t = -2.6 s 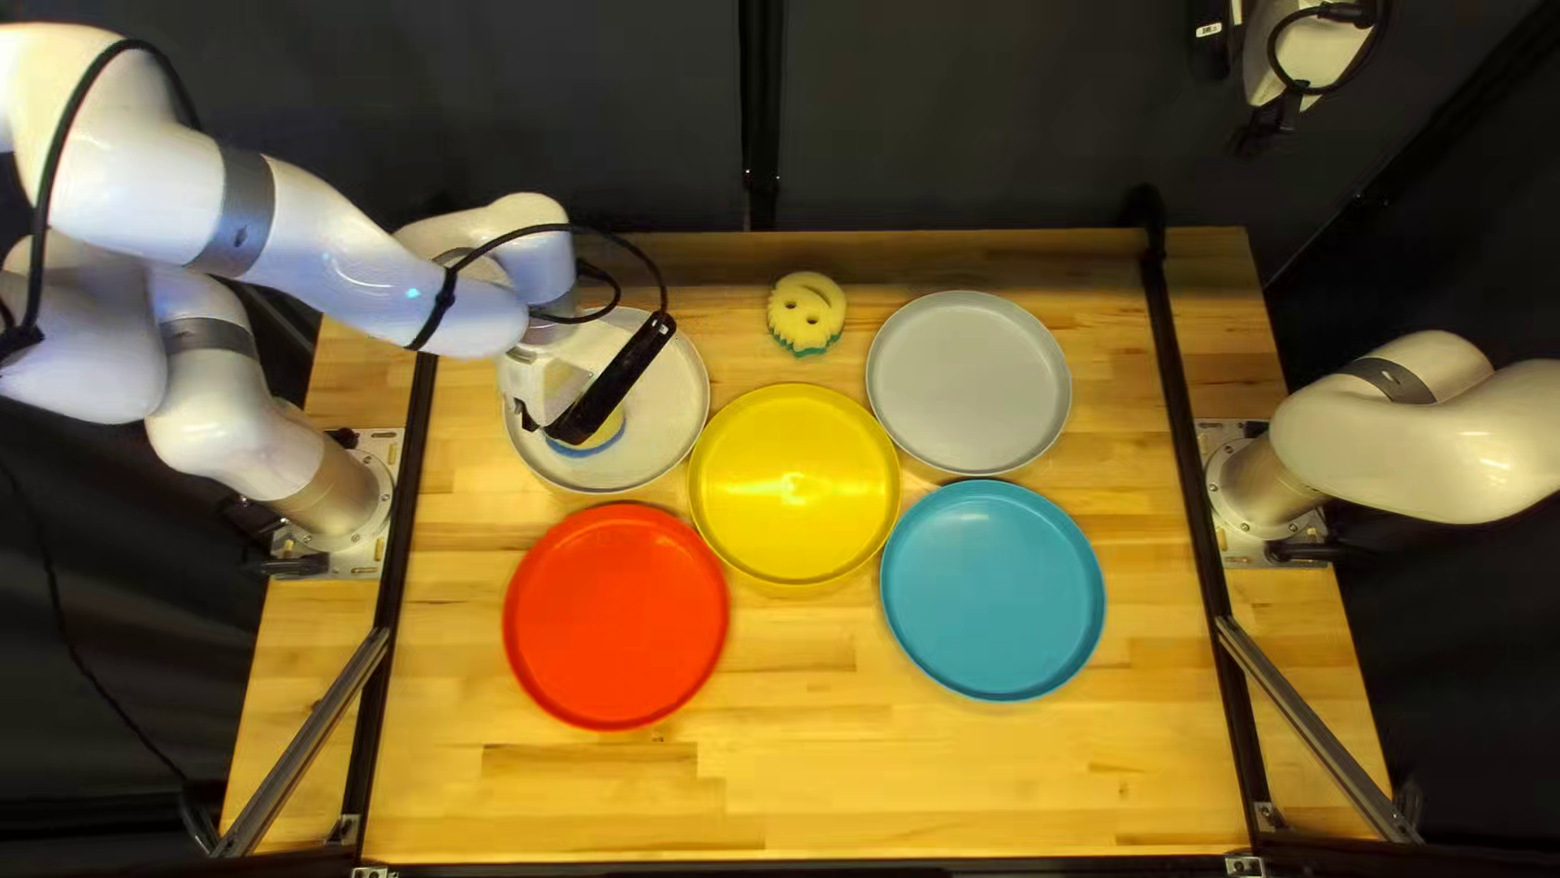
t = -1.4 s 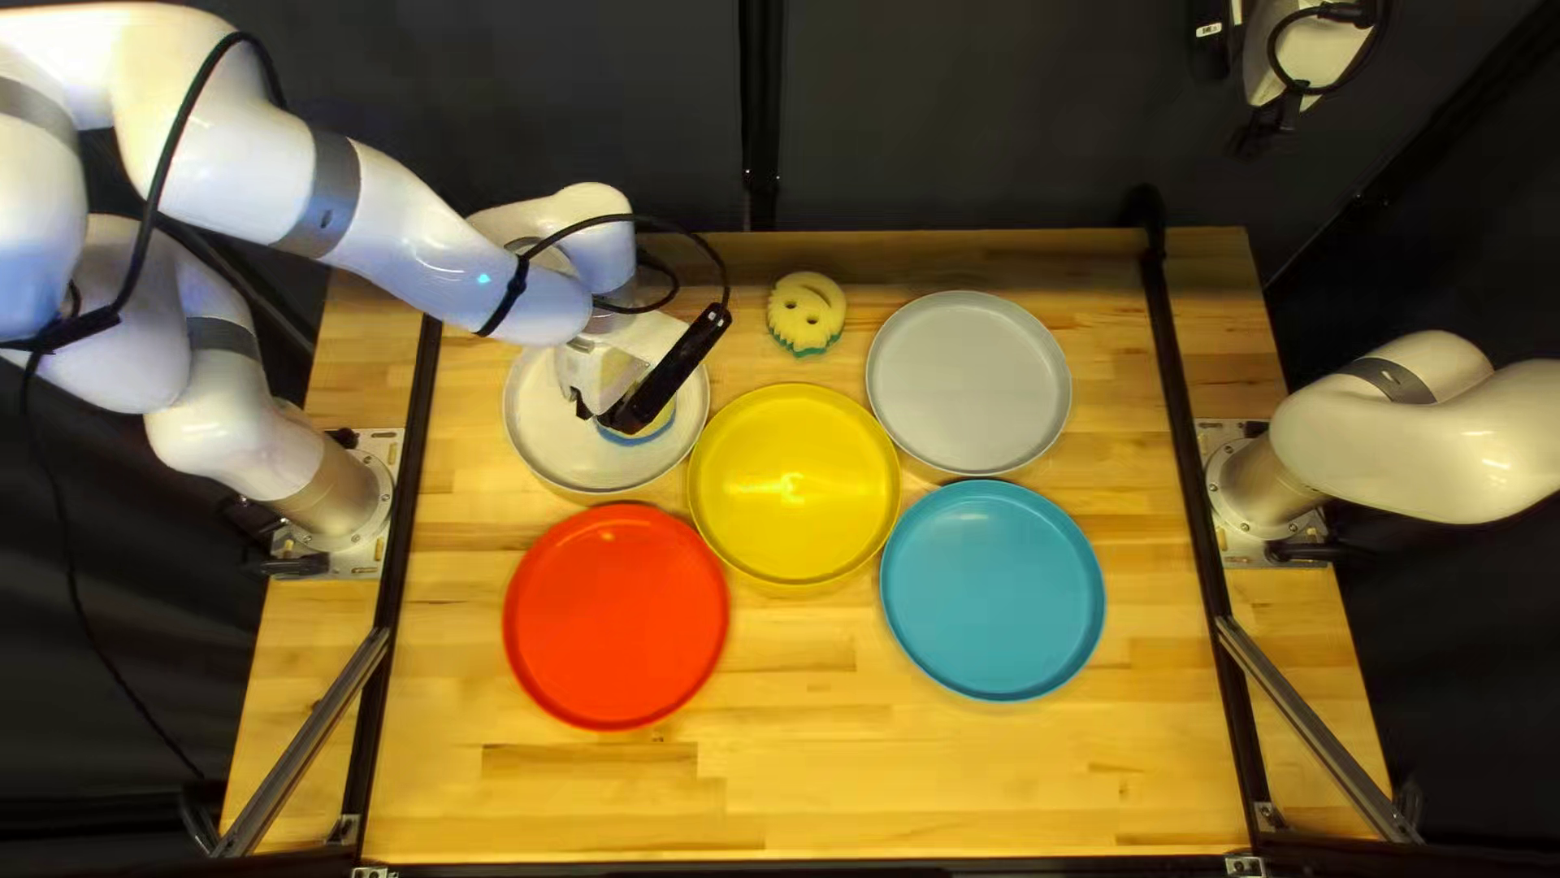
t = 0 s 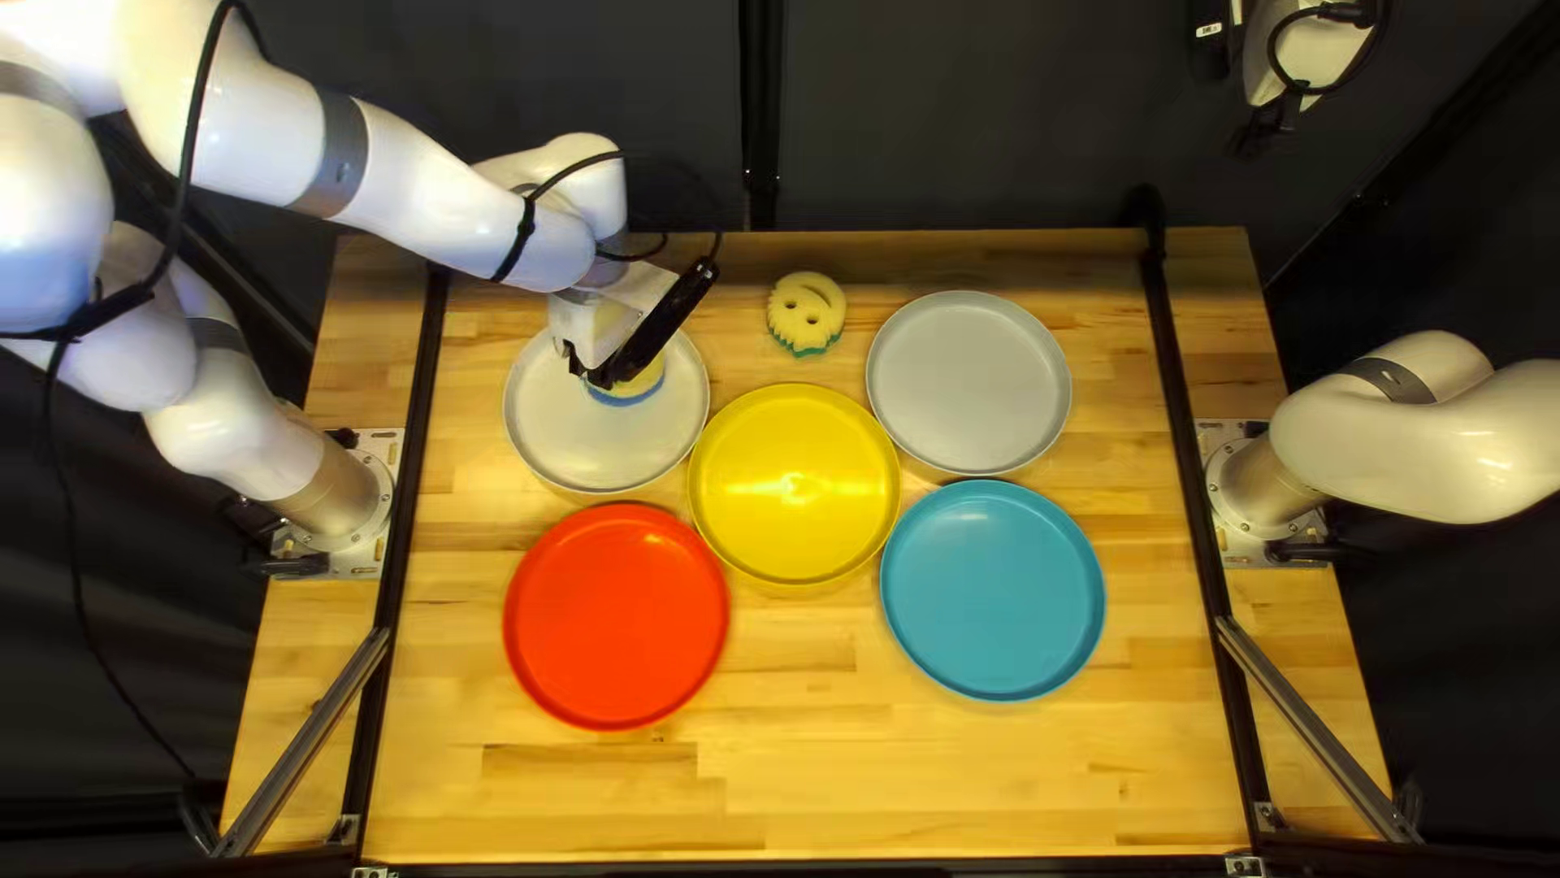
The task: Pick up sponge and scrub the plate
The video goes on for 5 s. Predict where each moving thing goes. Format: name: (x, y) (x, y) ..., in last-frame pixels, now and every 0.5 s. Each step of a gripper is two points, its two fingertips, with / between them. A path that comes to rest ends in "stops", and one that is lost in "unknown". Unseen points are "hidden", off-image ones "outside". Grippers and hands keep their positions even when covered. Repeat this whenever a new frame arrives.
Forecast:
yellow and blue smiley sponge: (624, 366) (592, 371) (603, 372) (620, 379) (590, 402) (604, 405) (641, 402) (655, 422) (670, 441) (684, 460) (700, 464)
robot's left gripper: (601, 380)/(601, 380) (561, 384)/(561, 384) (578, 385)/(578, 385) (610, 391)/(610, 391) (567, 416)/(567, 416) (580, 419)/(580, 419) (617, 414)/(617, 414) (574, 430)/(574, 430) (604, 448)/(604, 448) (662, 470)/(662, 470) (684, 470)/(684, 470)

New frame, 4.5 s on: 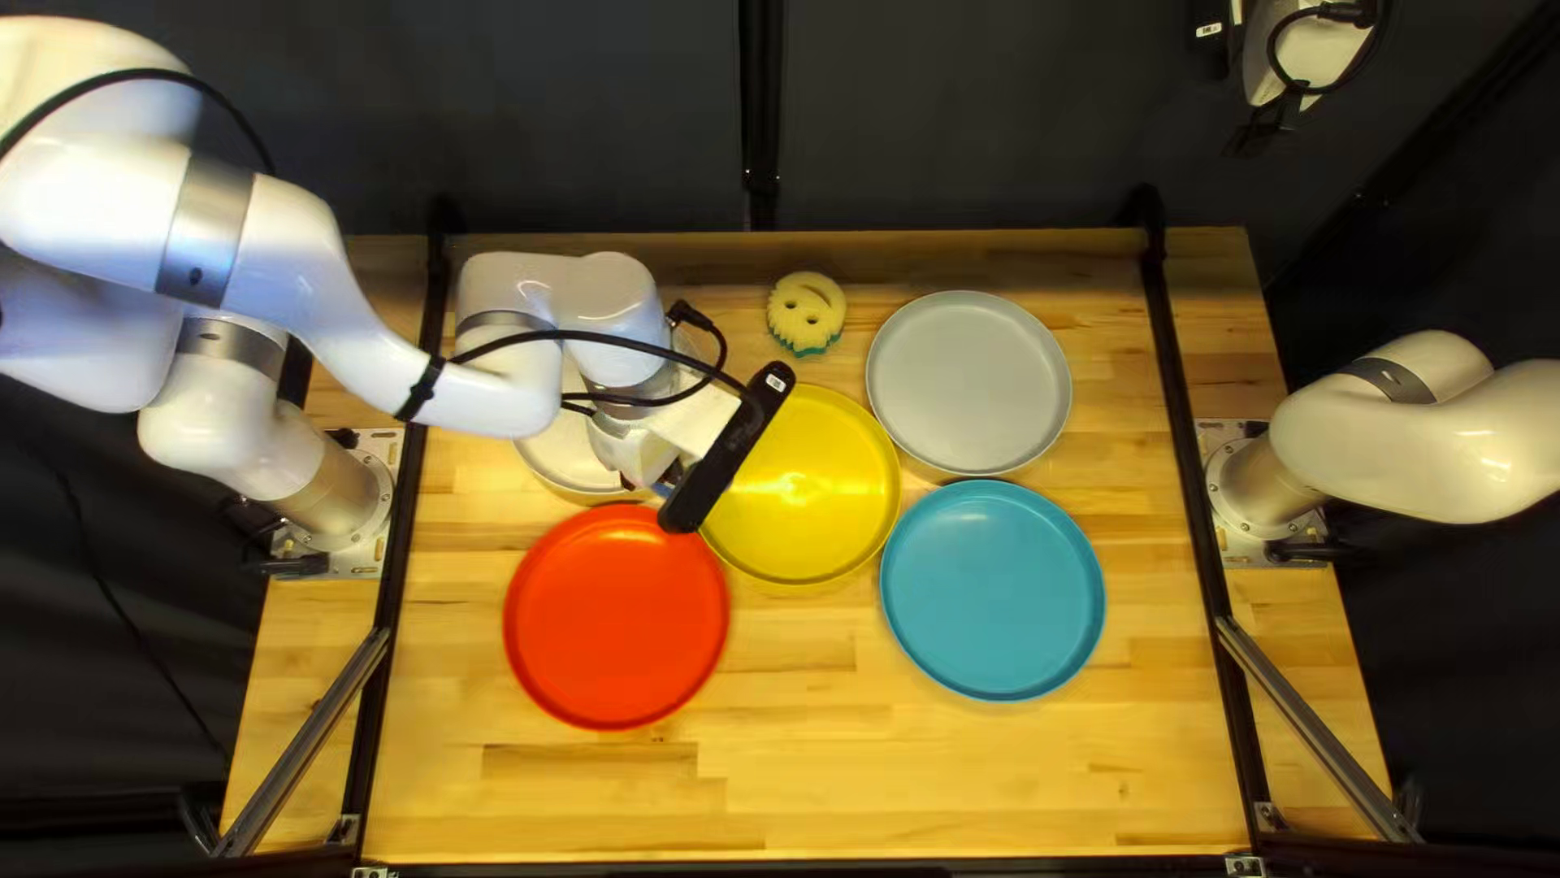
yellow and blue smiley sponge: (685, 461) (700, 464) (729, 478) (762, 510) (812, 524) (766, 514) (791, 507) (814, 500) (797, 495) (781, 490) (801, 479)
robot's left gripper: (663, 470)/(663, 470) (684, 470)/(684, 470) (709, 484)/(709, 484) (737, 512)/(737, 512) (788, 526)/(788, 526) (741, 518)/(741, 518) (734, 516)/(734, 516) (788, 503)/(788, 503) (763, 494)/(763, 494) (730, 493)/(730, 493) (785, 484)/(785, 484)

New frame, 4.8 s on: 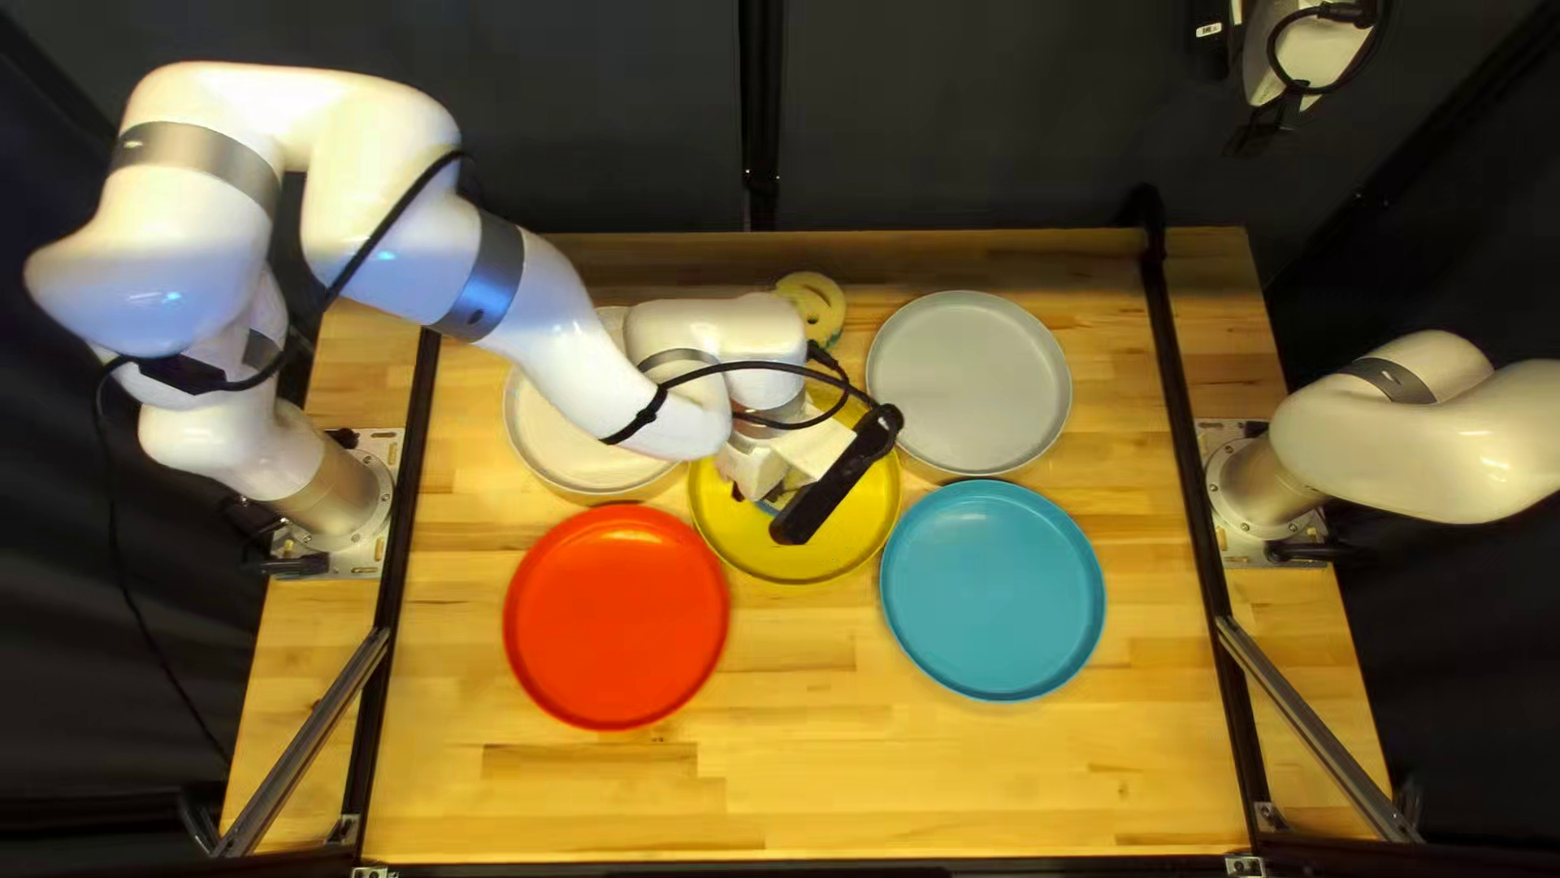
yellow and blue smiley sponge: (792, 483) (813, 474) (763, 458) (779, 452) (796, 445) (767, 439) (804, 448) (793, 474) stops
robot's left gripper: (763, 489)/(763, 489) (789, 475)/(789, 475) (737, 465)/(737, 465) (772, 456)/(772, 456) (785, 453)/(785, 453) (735, 450)/(735, 450) (779, 457)/(779, 457) (771, 483)/(771, 483) (720, 483)/(720, 483) (766, 486)/(766, 486) (780, 490)/(780, 490)

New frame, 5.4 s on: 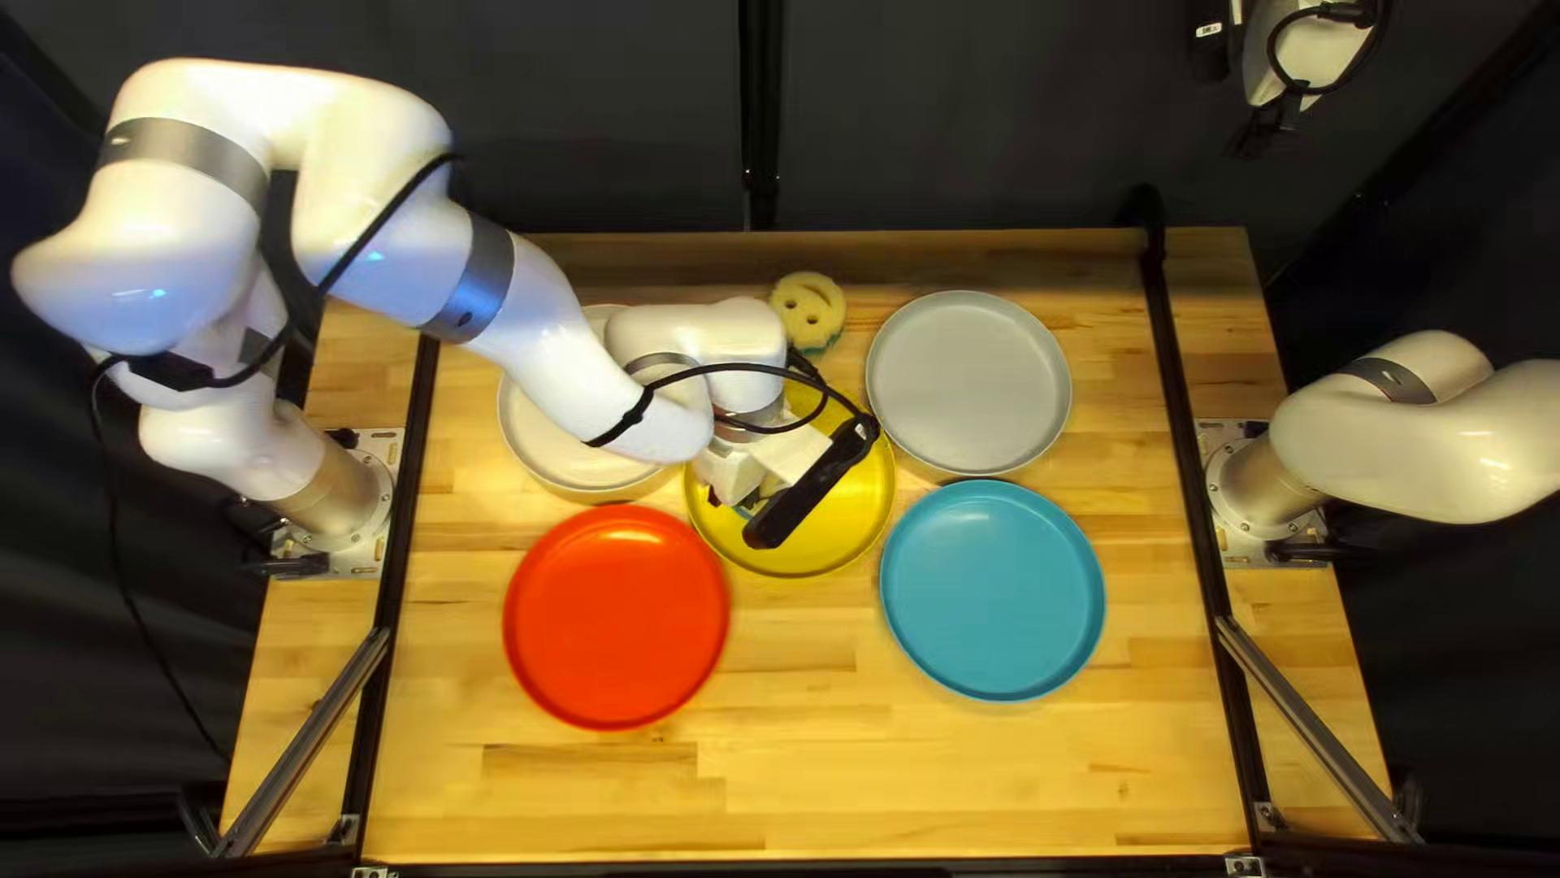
yellow and blue smiley sponge: (768, 490) (798, 495) (807, 500) (799, 505) (802, 510) (804, 508) (773, 496) (795, 486) (795, 469) (780, 475) (782, 552)
robot's left gripper: (742, 495)/(742, 495) (759, 503)/(759, 503) (805, 506)/(805, 506) (756, 513)/(756, 513) (777, 517)/(777, 517) (794, 519)/(794, 519) (728, 502)/(728, 502) (770, 495)/(770, 495) (776, 481)/(776, 481) (759, 476)/(759, 476) (757, 541)/(757, 541)

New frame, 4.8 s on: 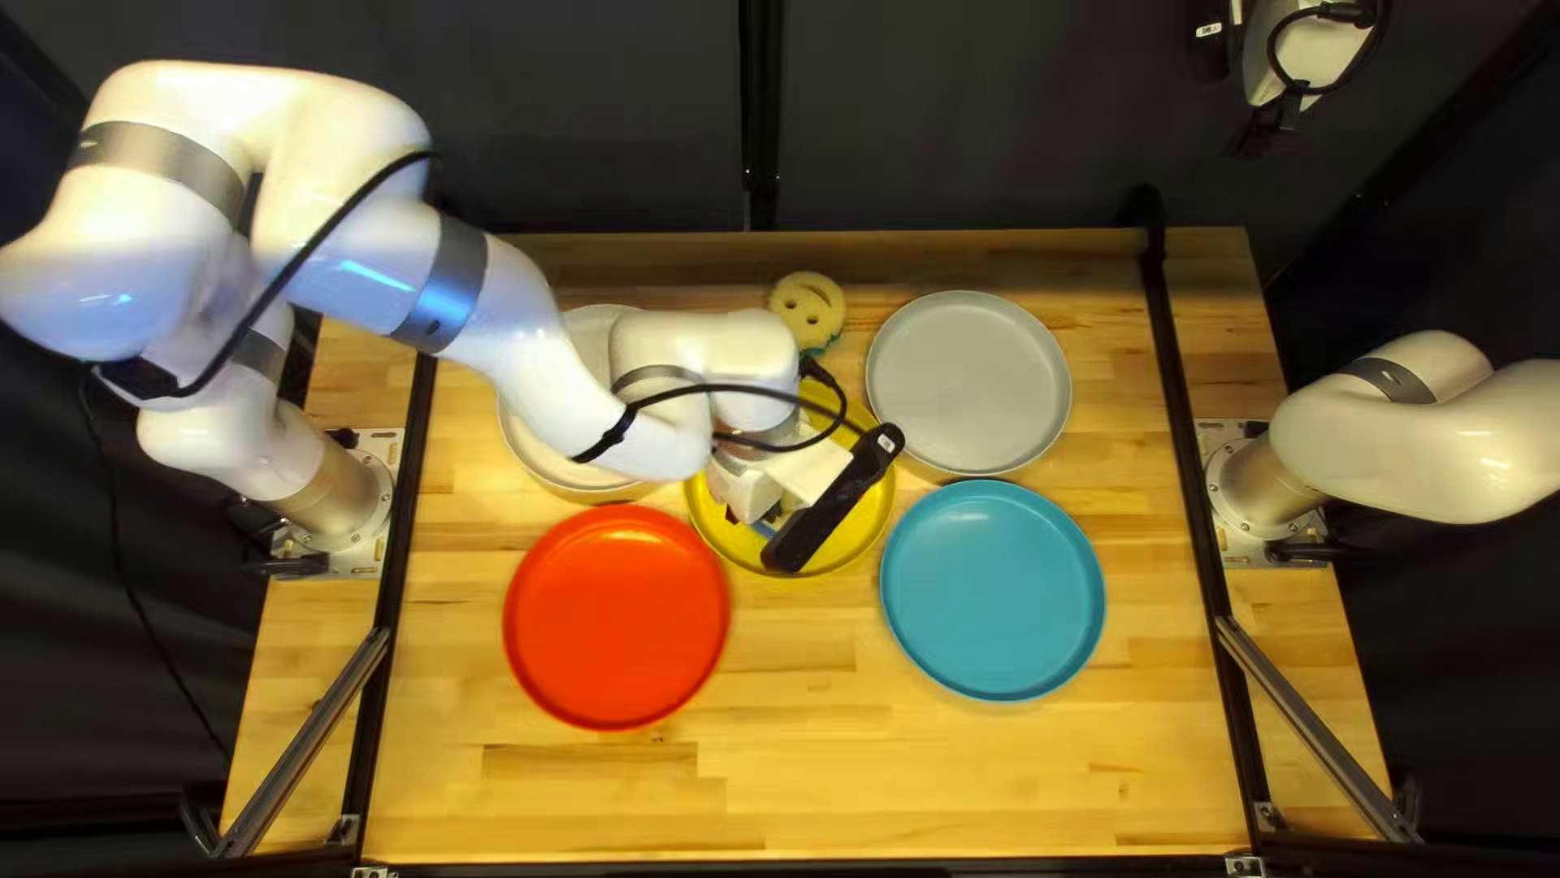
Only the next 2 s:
yellow and blue smiley sponge: (782, 500) (783, 627) (791, 705) (795, 737) (795, 737)
robot's left gripper: (762, 509)/(762, 509) (772, 614)/(772, 614) (816, 683)/(750, 746) (801, 658)/(737, 723) (744, 499)/(687, 567)

